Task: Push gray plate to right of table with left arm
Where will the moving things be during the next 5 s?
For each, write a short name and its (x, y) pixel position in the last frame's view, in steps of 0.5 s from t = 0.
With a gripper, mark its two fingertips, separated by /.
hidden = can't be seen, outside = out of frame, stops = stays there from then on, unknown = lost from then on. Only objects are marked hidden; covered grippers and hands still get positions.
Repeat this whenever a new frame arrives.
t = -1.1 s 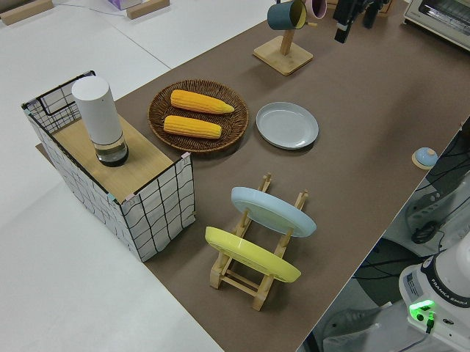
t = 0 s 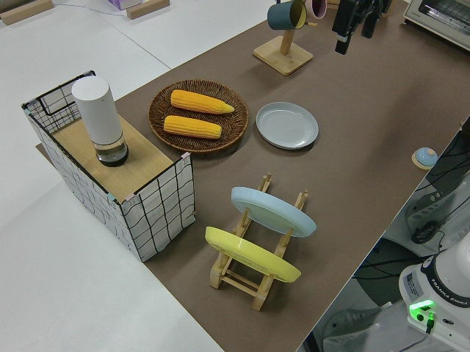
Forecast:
gray plate: (287, 125) (287, 125) (287, 125) (287, 125) (287, 125) (287, 125) (291, 128) (295, 131) (302, 127) (310, 121) (318, 116)
black robot gripper: (341, 53)/(366, 37) (330, 68)/(354, 52) (313, 93)/(337, 77) (298, 115)/(321, 99) (284, 134)/(306, 118) (271, 153)/(292, 137) (273, 153)/(287, 142) (277, 151)/(282, 146) (284, 146)/(288, 142) (293, 140)/(296, 136) (301, 133)/(304, 130)

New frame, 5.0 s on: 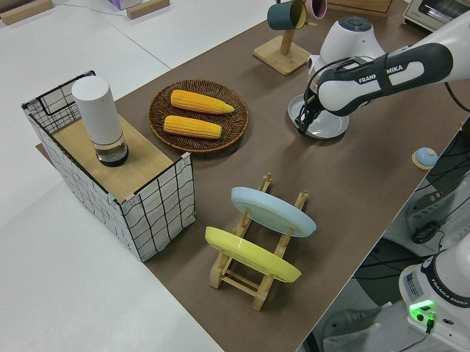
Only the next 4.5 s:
gray plate: (318, 116) (339, 107) (361, 98) (371, 89) (382, 80) (384, 79) stops
black robot gripper: (301, 133)/(304, 130) (325, 124)/(328, 120) (350, 114)/(352, 110) (362, 105)/(365, 101) (374, 96)/(377, 93) (374, 96)/(381, 87) (372, 96)/(383, 82) (362, 91)/(377, 76) (351, 85)/(368, 71) (338, 82)/(359, 67)

